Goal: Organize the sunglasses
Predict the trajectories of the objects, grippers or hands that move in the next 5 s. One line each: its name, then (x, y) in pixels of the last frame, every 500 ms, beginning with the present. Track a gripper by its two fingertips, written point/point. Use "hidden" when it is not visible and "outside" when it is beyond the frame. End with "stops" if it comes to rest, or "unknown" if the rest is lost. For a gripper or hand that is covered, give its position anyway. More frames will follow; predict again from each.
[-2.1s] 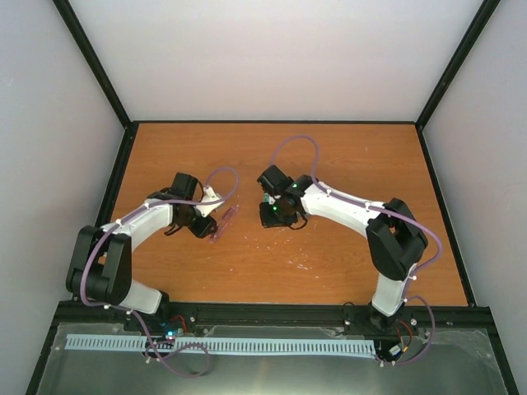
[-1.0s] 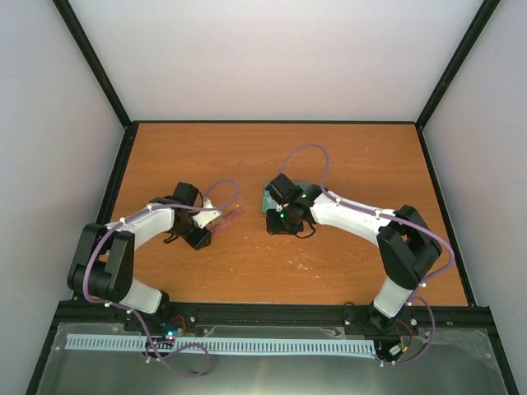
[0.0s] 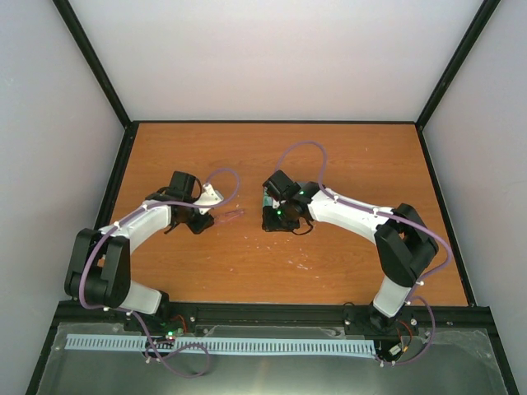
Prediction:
pink sunglasses: (226, 217) (226, 217) (224, 215) (227, 208) (235, 204) (239, 202) (238, 199) (240, 200) (242, 198) stops
robot's left gripper: (204, 214)/(212, 224) (205, 218)/(212, 225) (208, 218)/(210, 220) (210, 210)/(211, 211) (216, 211)/(217, 212) (220, 204)/(221, 205) (222, 199)/(222, 199) (223, 200)/(224, 201) (225, 199)/(225, 199) (225, 195)/(228, 201) (221, 191)/(228, 206)
robot's right gripper: (263, 227)/(273, 227) (263, 227)/(273, 227) (263, 228)/(273, 228) (264, 226)/(274, 226) (275, 204)/(283, 211) (263, 191)/(268, 202) (264, 194)/(270, 205) (258, 190)/(263, 203) (250, 194)/(254, 204) stops

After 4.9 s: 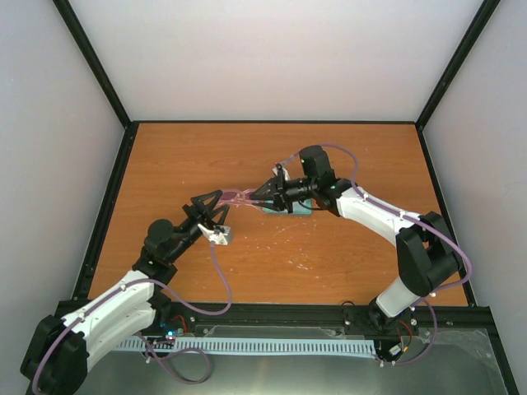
pink sunglasses: (244, 197) (253, 195) (277, 201) (287, 204) stops
robot's left gripper: (221, 191)/(228, 205) (211, 181)/(229, 207) (209, 182)/(228, 209) (208, 183)/(228, 209) (209, 185)/(229, 211) (211, 185)/(230, 211) (212, 184)/(231, 210) stops
robot's right gripper: (250, 197)/(252, 201) (262, 195)/(264, 199) (286, 203)/(289, 206) (292, 203)/(296, 205) (291, 204)/(295, 206) (288, 201)/(292, 203) (293, 201)/(297, 203) (290, 206)/(295, 209) (296, 200)/(303, 206) (296, 200)/(304, 205) (302, 199)/(311, 205)

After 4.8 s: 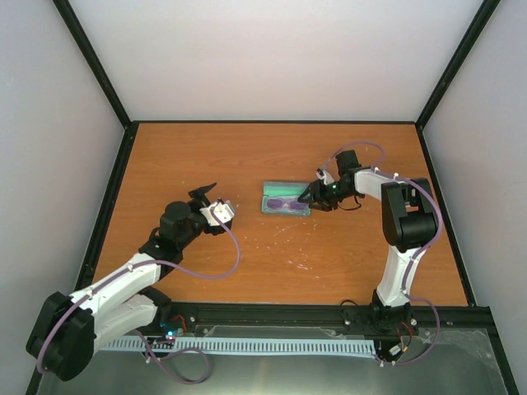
robot's left gripper: (216, 184)/(234, 210) (216, 182)/(235, 209) (219, 185)/(235, 210) (219, 185)/(235, 211) (219, 185)/(235, 211) (219, 185)/(235, 211) (231, 173)/(232, 173) (252, 165)/(252, 165) (262, 185)/(262, 185) (268, 202)/(268, 202) (268, 203)/(268, 203)
robot's right gripper: (298, 200)/(307, 205) (309, 195)/(318, 201) (312, 210)/(314, 211) (309, 213)/(311, 214) (308, 209)/(310, 211) (305, 208)/(309, 211) (321, 202)/(322, 203) (326, 234)/(326, 235) (311, 226)/(312, 227) (307, 217)/(307, 217) (304, 209)/(305, 209)

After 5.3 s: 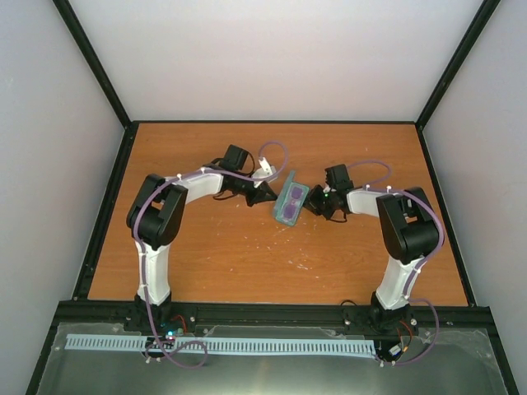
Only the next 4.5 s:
grey glasses case with green lining: (291, 200) (292, 200) (294, 201) (297, 203) (297, 203) (293, 207) (289, 208) (284, 208) stops
robot's left gripper: (277, 198)/(277, 198) (282, 200)/(282, 200) (290, 200)/(290, 200) (291, 205)/(291, 205) (292, 205)/(292, 205) (293, 210)/(293, 210) (287, 206)/(288, 211) (262, 165)/(275, 190) (221, 194)/(239, 214) (224, 203)/(241, 221)
robot's right gripper: (305, 205)/(305, 206) (304, 201)/(305, 201) (304, 200)/(304, 201) (303, 200)/(304, 201) (303, 200)/(304, 201) (300, 206)/(300, 207) (300, 215)/(300, 215) (308, 224)/(310, 225) (336, 222)/(341, 224) (341, 225)/(346, 227)

